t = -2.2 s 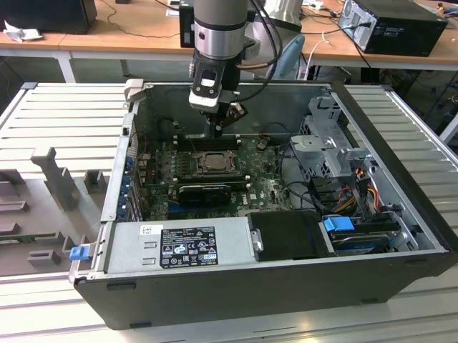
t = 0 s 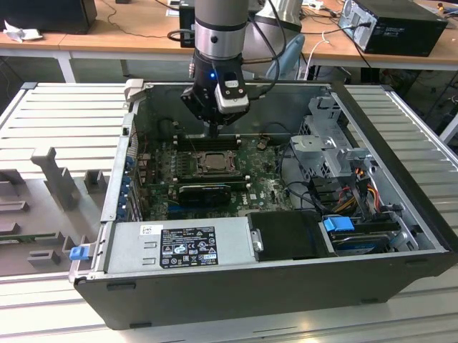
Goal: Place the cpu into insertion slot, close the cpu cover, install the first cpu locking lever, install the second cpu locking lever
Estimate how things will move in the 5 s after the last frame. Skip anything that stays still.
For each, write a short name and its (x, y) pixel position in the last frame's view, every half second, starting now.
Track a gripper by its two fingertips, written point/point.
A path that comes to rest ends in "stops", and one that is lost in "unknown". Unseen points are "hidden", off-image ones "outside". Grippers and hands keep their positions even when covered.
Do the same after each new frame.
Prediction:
gripper: (214, 138)/(213, 138) (213, 139)/(213, 138) (213, 139)/(213, 139) (213, 139)/(212, 139) (212, 140)/(212, 140) (208, 140)/(208, 140) (206, 140)/(206, 141) (206, 143)/(206, 143) (206, 144)/(206, 144) (205, 144)/(205, 144) (197, 144)/(197, 144)

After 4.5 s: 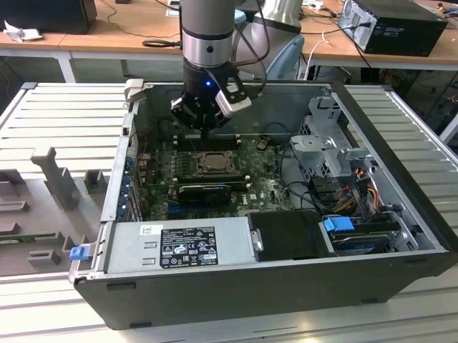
metal cpu locking lever: (191, 141) (191, 141) (191, 141) (192, 141) (193, 140) (196, 141) (209, 144) stops
gripper: (205, 144)/(205, 144) (197, 144)/(197, 144) (189, 144)/(188, 144) (181, 143)/(181, 143) (181, 139)/(180, 139) (187, 137)/(187, 137) (201, 138)/(200, 138) (211, 136)/(211, 136) (213, 136)/(213, 136) (215, 140)/(215, 140) (216, 141)/(215, 141)

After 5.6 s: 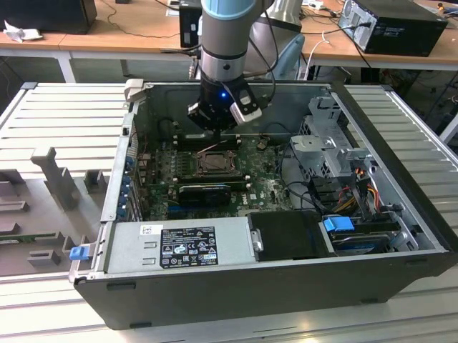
gripper: (216, 142)/(215, 142) (216, 144)/(216, 144) (219, 145)/(219, 145) (220, 147)/(220, 147) (221, 148)/(220, 148) (221, 150)/(220, 150) (221, 151)/(220, 151) (221, 151)/(221, 151) (221, 151)/(221, 151) (221, 151)/(221, 151) (221, 145)/(221, 145)

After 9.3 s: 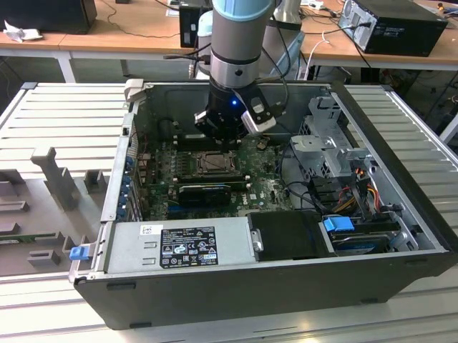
gripper: (224, 152)/(224, 152) (225, 157)/(224, 157) (225, 157)/(225, 157) (225, 156)/(225, 156) (226, 160)/(226, 160) (226, 165)/(226, 165) (226, 162)/(225, 162) (221, 164)/(220, 164) (217, 166)/(216, 166) (211, 168)/(211, 168) (205, 172)/(205, 172)

